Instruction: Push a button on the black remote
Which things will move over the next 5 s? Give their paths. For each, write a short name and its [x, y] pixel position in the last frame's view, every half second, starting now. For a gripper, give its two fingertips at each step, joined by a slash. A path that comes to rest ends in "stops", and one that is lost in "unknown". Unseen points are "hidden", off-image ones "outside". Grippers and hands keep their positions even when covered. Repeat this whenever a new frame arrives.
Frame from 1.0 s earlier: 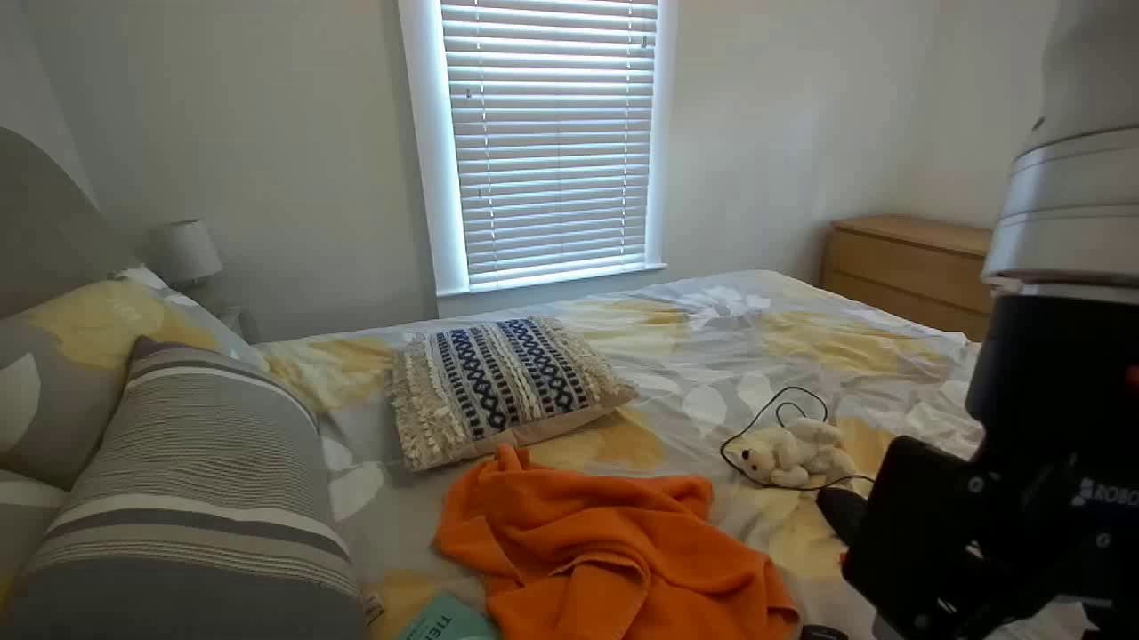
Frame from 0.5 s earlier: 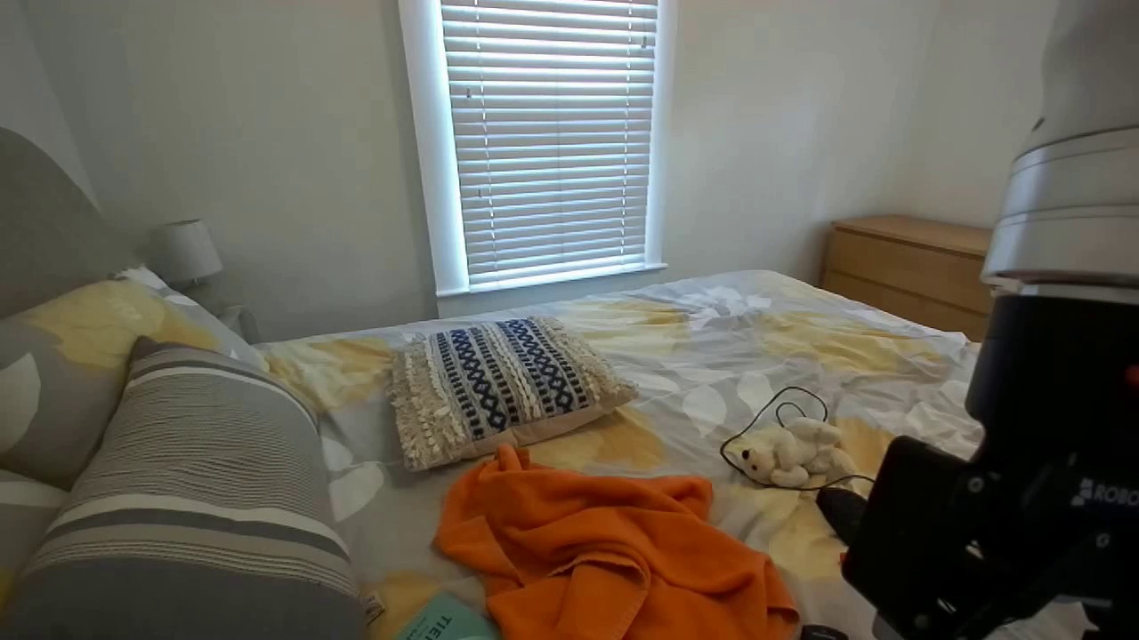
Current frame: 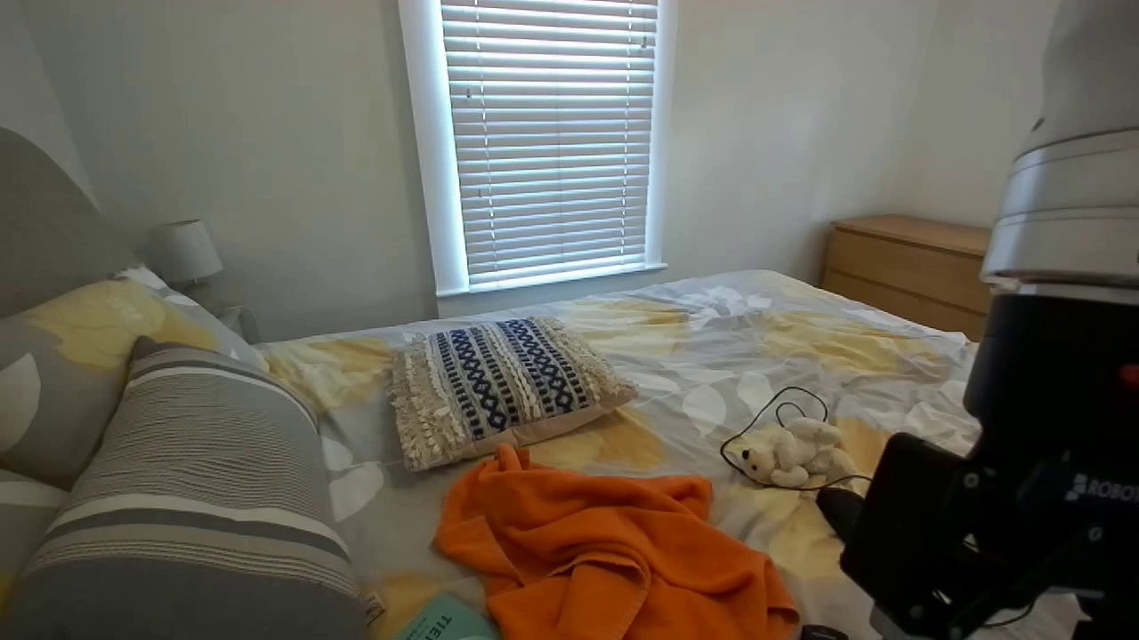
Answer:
gripper: outside outside [890, 632]/outside outside outside outside outside outside outside stops

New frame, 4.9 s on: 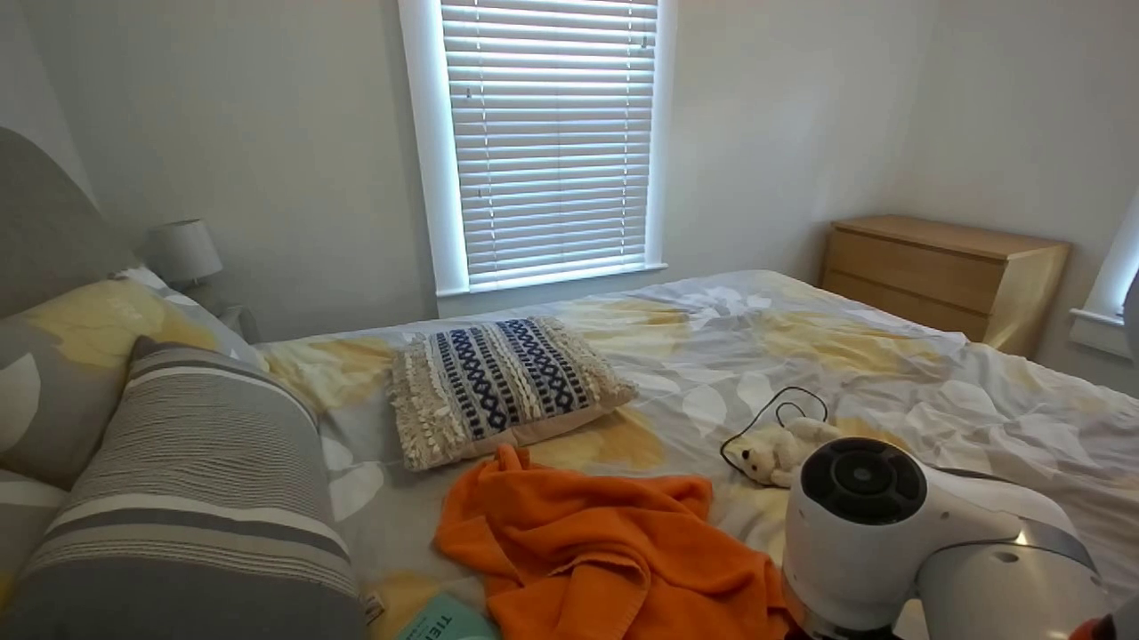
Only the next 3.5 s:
gripper: outside outside outside outside [830, 634]/[829, 635] [848, 601]/[828, 608] outside [1046, 556]/[968, 588]

